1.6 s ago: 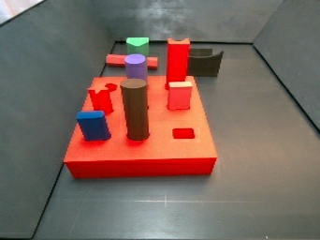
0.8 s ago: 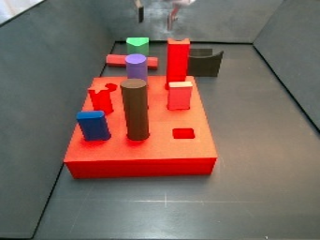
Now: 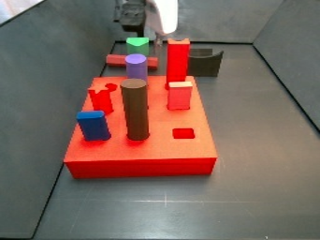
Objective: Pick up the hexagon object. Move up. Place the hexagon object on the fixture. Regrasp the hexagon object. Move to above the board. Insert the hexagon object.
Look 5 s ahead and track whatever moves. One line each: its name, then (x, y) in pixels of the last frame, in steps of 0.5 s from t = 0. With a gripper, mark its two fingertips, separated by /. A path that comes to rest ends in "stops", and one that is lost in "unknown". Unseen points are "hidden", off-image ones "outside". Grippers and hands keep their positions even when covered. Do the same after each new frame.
red hexagonal peg: (132, 62) (132, 62) (132, 62) (132, 62) (132, 62) (133, 62) (132, 61) (131, 59) (130, 44) (129, 29) (128, 14)
gripper: (158, 54)/(143, 43) (150, 62)/(141, 49) (148, 67)/(145, 53) (150, 71)/(151, 57) (149, 75)/(154, 61) (151, 72)/(153, 66) (151, 70)/(153, 64) (150, 68)/(152, 62) (149, 53)/(151, 47) (150, 36)/(152, 31) (149, 14)/(151, 10)

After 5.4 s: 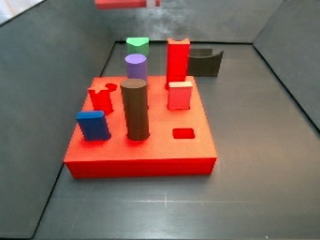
red hexagonal peg: (127, 2) (145, 8) (163, 14) (184, 11) (199, 1) (199, 0) (201, 3) (203, 20) (200, 41) (199, 51) (199, 51)
gripper: (153, 8)/(153, 4) (173, 13)/(167, 9) (190, 15)/(179, 12) (204, 6)/(190, 6) (209, 2)/(194, 4) (208, 3)/(194, 3) (205, 13)/(191, 12) (203, 37)/(190, 37) (202, 58)/(190, 58) (211, 60)/(184, 59) (215, 40)/(186, 39)

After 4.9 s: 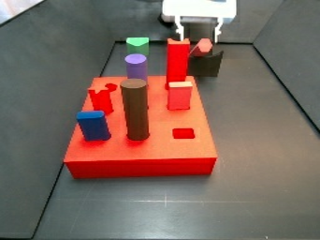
gripper: (214, 45)/(185, 45) (220, 25)/(189, 23) (233, 0)/outside outside outside outside outside outside (227, 5)/(190, 4) (221, 33)/(188, 33) (219, 49)/(187, 50)

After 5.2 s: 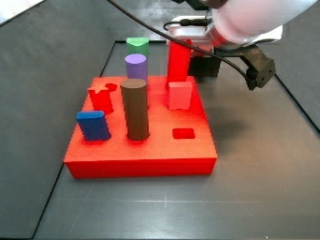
red hexagonal peg: (199, 51) (199, 51) (197, 27) (197, 4) hidden (178, 0) (154, 2) (147, 9) (130, 8) (107, 11) (83, 29)
gripper: (219, 49)/(187, 50) (210, 49)/(196, 49) (210, 22)/(195, 21) outside outside outside outside outside outside outside outside

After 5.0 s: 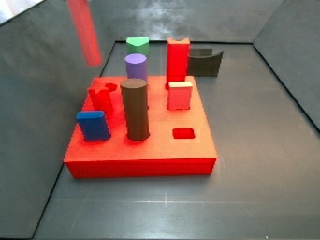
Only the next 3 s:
red hexagonal peg: (83, 29) (95, 31) (102, 37) (99, 46) (99, 51) (103, 57) (106, 62)
gripper: outside (99, 3)/(80, 2) (114, 17)/(98, 15) (108, 32)/(93, 28) (106, 36)/(90, 32) (113, 41)/(98, 37) (117, 54)/(103, 50)

